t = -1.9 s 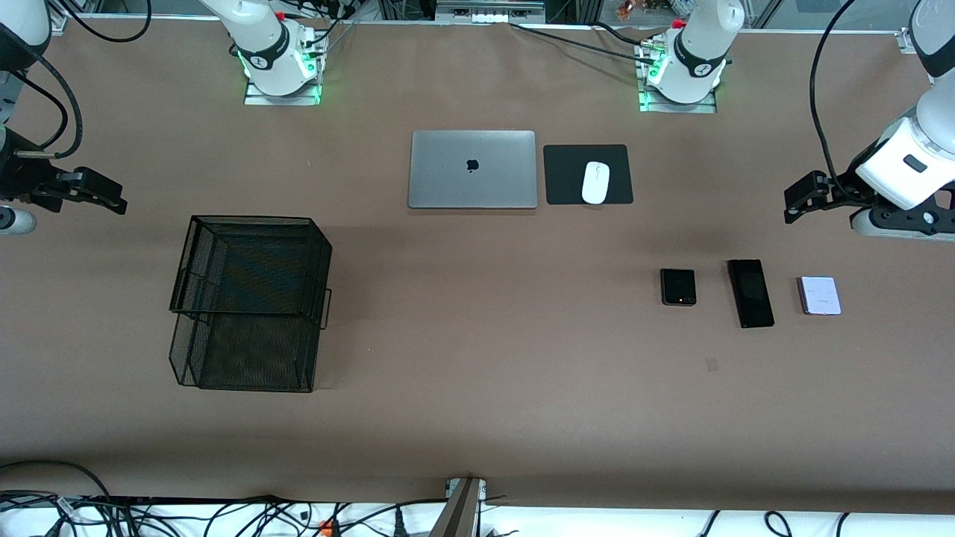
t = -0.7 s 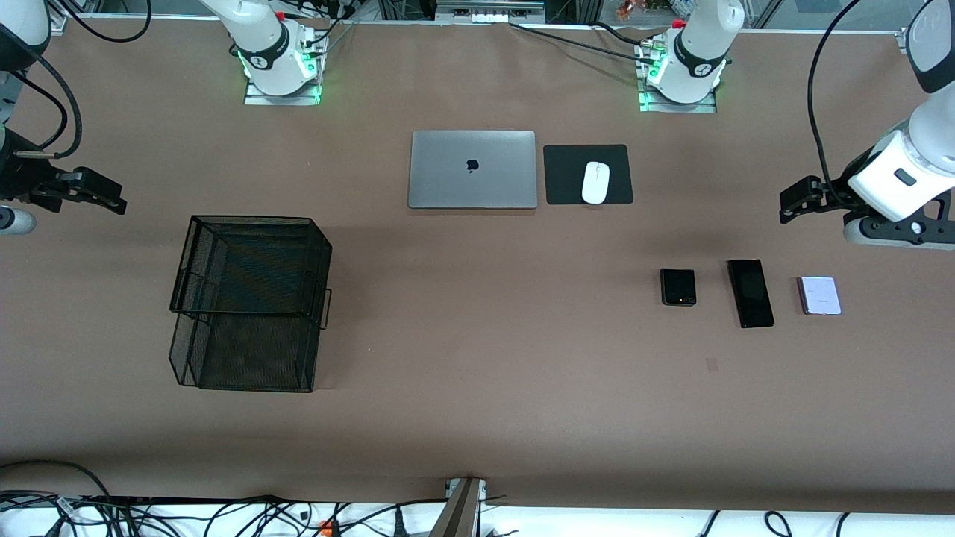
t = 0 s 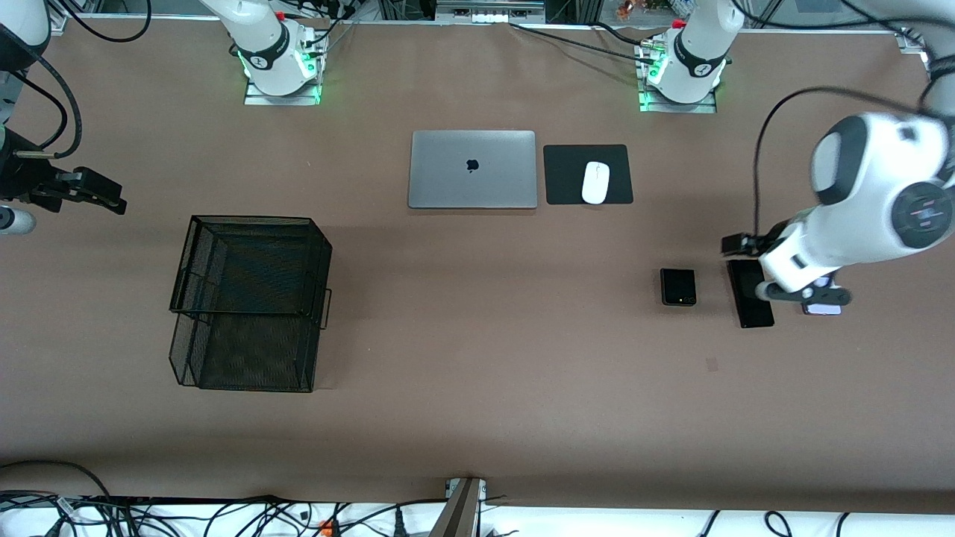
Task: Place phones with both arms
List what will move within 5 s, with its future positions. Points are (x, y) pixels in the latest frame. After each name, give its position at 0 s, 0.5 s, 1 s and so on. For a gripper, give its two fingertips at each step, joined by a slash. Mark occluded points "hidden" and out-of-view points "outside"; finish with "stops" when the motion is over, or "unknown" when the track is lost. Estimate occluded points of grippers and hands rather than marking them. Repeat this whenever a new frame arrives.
small square black phone: (677, 286) (677, 286) (677, 286) (677, 288) (680, 297) hidden hidden (476, 261) stops
robot's left gripper: (728, 249)/(776, 253) (673, 274)/(713, 277) (659, 286)/(697, 289) (661, 292)/(692, 294) (670, 296)/(704, 299) (571, 284)/(607, 292) (476, 260)/(507, 266) (462, 268)/(501, 273) (582, 283)/(626, 278) (739, 298)/(787, 297) (740, 299)/(782, 301)
robot's right gripper: (62, 207)/(121, 210) (62, 207)/(121, 210) (62, 207)/(121, 209) (63, 207)/(122, 210) (63, 208)/(122, 210) (63, 208)/(122, 210) (63, 208)/(122, 210) (64, 208)/(123, 210) (103, 222)/(158, 221) (248, 250)/(299, 250) (406, 237)/(452, 244)

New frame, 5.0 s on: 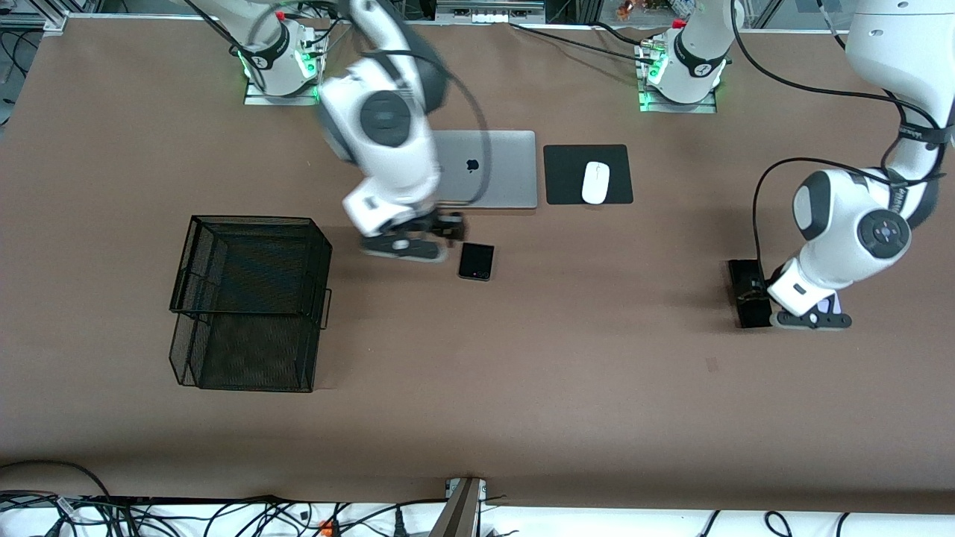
small square black phone: (476, 261) (476, 261) hidden hidden hidden hidden hidden hidden (205, 272) (218, 273) (219, 272)
long black smartphone: (751, 292) (751, 292) (751, 297) (751, 303) (751, 309) (682, 309) (612, 308) (539, 291) (475, 276) stops
robot's left gripper: (740, 300)/(783, 302) (734, 286)/(773, 288) (733, 286)/(765, 288) (734, 289)/(767, 291) (729, 291)/(767, 296) (608, 280)/(646, 284) (594, 291)/(631, 293) (503, 277)/(537, 278) (453, 265)/(490, 265) (540, 292)/(583, 285) (691, 298)/(740, 296)
robot's right gripper: (401, 238)/(447, 245) (457, 233)/(499, 243) (461, 253)/(499, 261) (461, 257)/(497, 264) (458, 258)/(495, 266) (461, 262)/(492, 268) (401, 249)/(438, 256) (249, 267)/(292, 267) (179, 273)/(218, 272) (196, 271)/(233, 271) (182, 278)/(229, 276)

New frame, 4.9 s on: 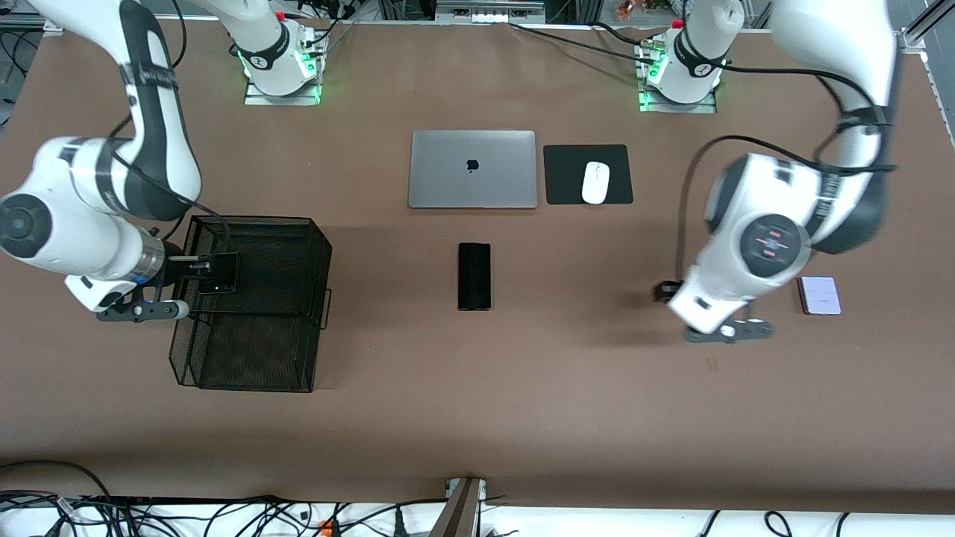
long black smartphone: (475, 276) (475, 276) (475, 276) (475, 276) (475, 276) (453, 270) (428, 264) (343, 263) (272, 264) stops
lavender folded phone: (819, 295) (819, 295) (819, 295) (819, 295) (816, 300) (781, 298) (741, 294) (618, 289) (501, 282) (467, 272) (467, 272)
robot's left gripper: (669, 298)/(719, 294) (774, 297)/(819, 295) (803, 293)/(846, 298) (799, 294)/(838, 299) (798, 298)/(830, 303) (803, 294)/(838, 302) (755, 291)/(793, 301) (587, 285)/(624, 293) (467, 279)/(500, 280) (453, 278)/(492, 278) (553, 286)/(600, 288)
robot's right gripper: (181, 278)/(227, 276) (288, 261)/(337, 266) (429, 252)/(473, 255) (453, 267)/(493, 267) (456, 274)/(493, 274) (461, 274)/(492, 273) (431, 257)/(466, 259) (322, 255)/(362, 256) (246, 256)/(282, 254) (256, 258)/(291, 255) (236, 258)/(282, 254)

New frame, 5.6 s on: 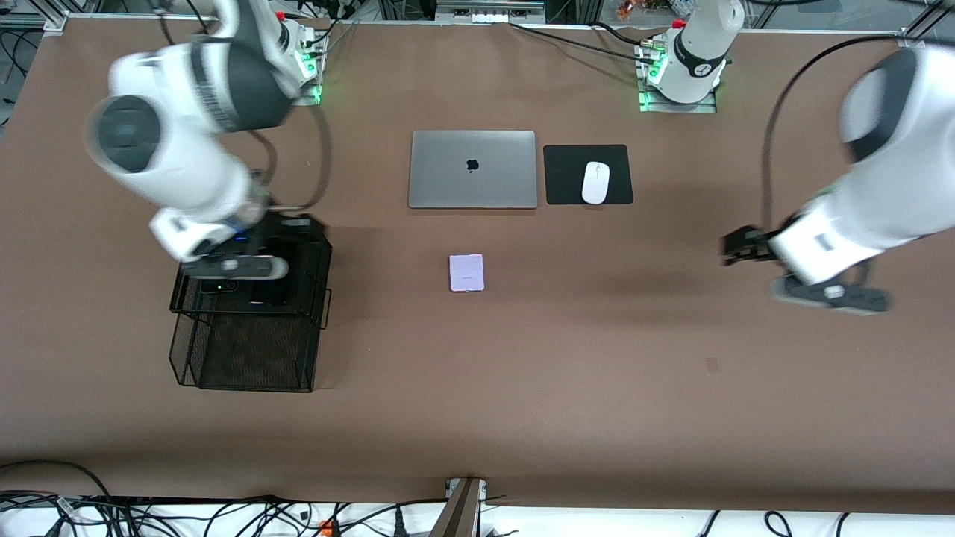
lavender folded phone: (467, 272) (467, 272) (467, 272) (467, 272) (467, 272) (467, 272) (415, 264) (279, 308) (207, 337) (225, 344) (242, 351)
robot's left gripper: (729, 259)/(786, 269) (785, 204)/(844, 212) (800, 206)/(858, 214) (800, 203)/(858, 211) (801, 204)/(859, 212) stops
robot's right gripper: (267, 243)/(318, 245) (406, 240)/(454, 246) (445, 257)/(487, 259) (442, 270)/(481, 270) (447, 271)/(484, 270) (450, 271)/(483, 270) (390, 252)/(431, 254) (233, 298)/(276, 298) (191, 341)/(232, 340) (218, 353)/(255, 353) (217, 354)/(259, 355)

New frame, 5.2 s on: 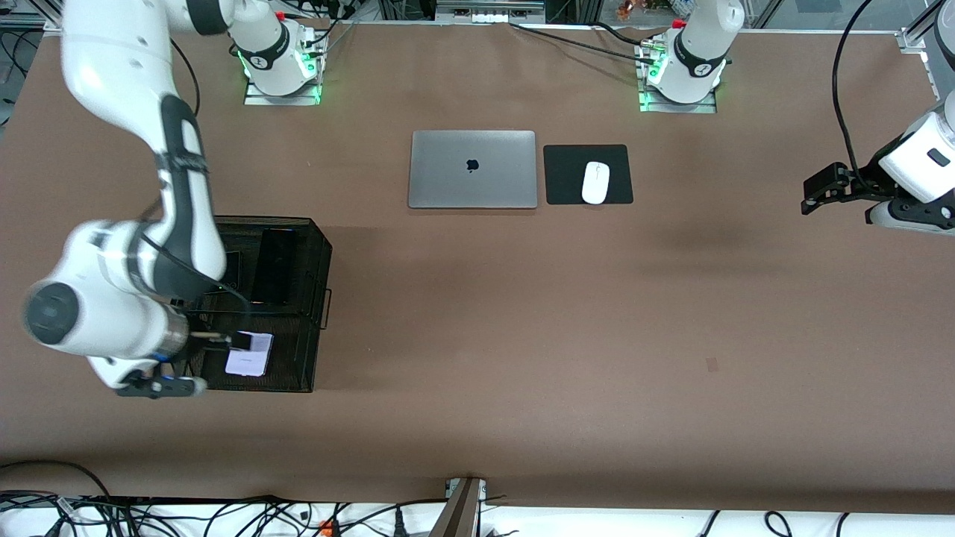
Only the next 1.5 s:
robot's right gripper: (199, 344)/(244, 345) (132, 287)/(185, 288) (72, 221)/(130, 223) (65, 199)/(124, 201)

